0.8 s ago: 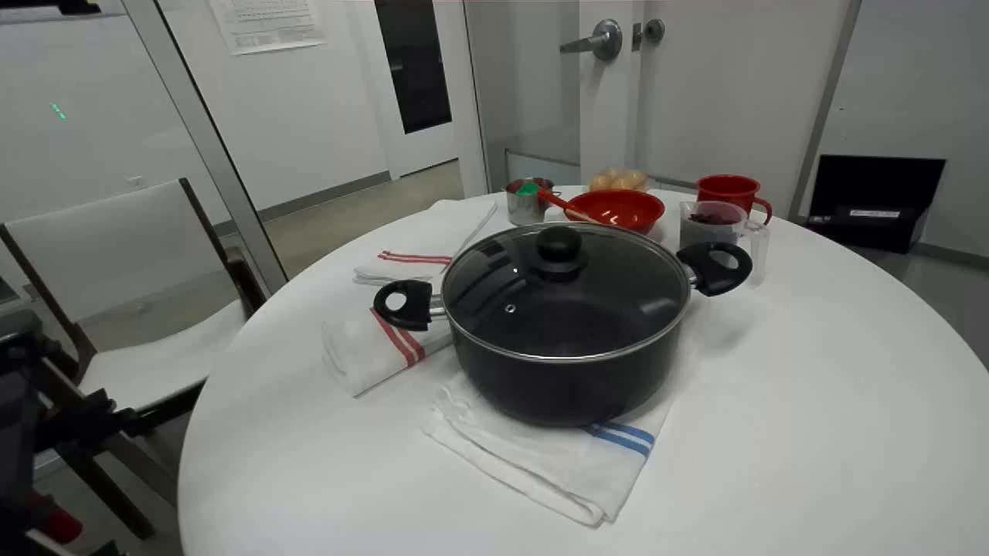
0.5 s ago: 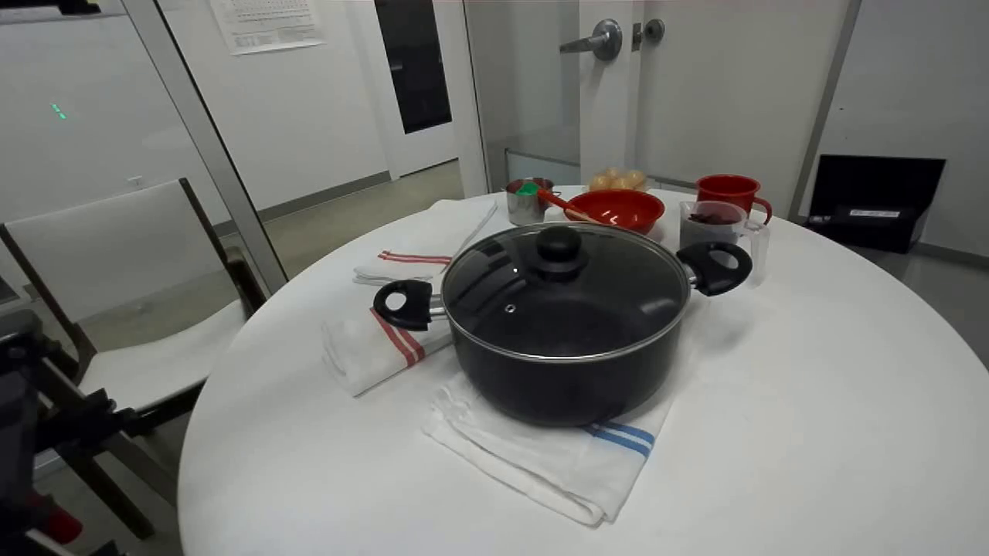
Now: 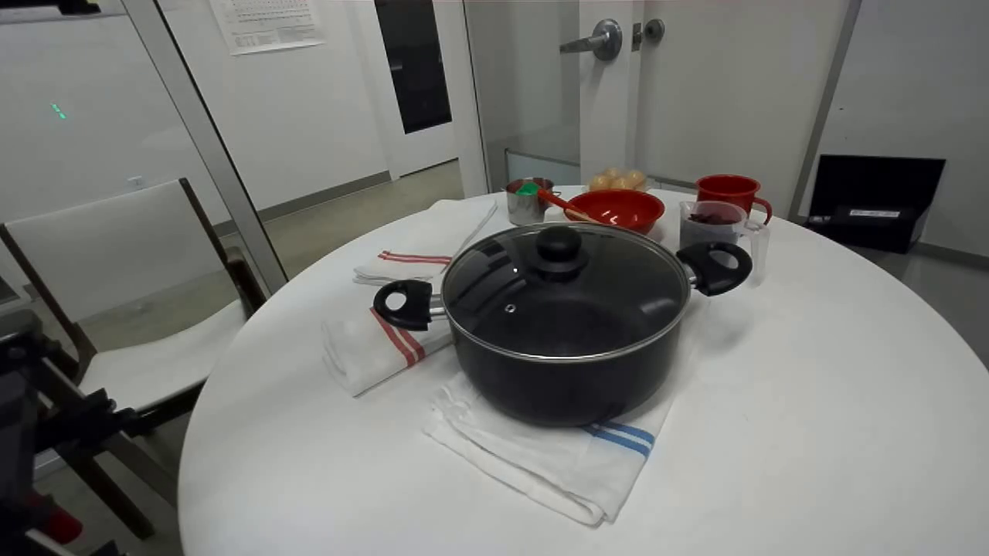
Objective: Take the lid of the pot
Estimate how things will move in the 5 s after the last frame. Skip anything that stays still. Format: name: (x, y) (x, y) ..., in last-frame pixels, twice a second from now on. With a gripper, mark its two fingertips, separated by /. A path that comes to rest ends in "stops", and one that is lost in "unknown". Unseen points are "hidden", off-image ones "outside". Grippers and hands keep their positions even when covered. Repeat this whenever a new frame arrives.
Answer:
glass pot lid with black knob: (566, 290) (566, 290) (566, 290) (566, 290) (566, 290) (566, 290) (566, 290) (567, 290) (569, 263) (566, 219) (518, 166)
gripper: outside outside outside/(387, 4) (484, 137)/(442, 126) (517, 206)/(489, 186) (537, 240)/(511, 215) (555, 260)/(529, 232) (556, 260)/(541, 244) (558, 251)/(543, 236) (560, 186)/(543, 175) (515, 126)/(493, 127)

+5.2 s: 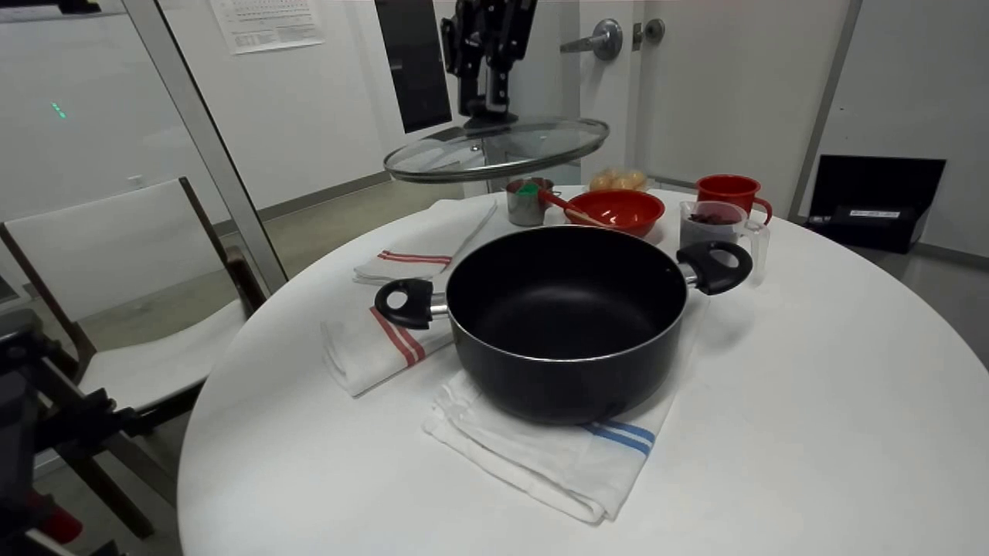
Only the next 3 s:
glass pot lid with black knob: (496, 148) (460, 133) (434, 165) (441, 200) (445, 233) (450, 252) (453, 258)
gripper: (496, 112)/(472, 117) (465, 95)/(437, 107) (445, 134)/(415, 140) (452, 174)/(423, 177) (457, 210)/(430, 212) (462, 233)/(436, 234) (469, 234)/(430, 235)

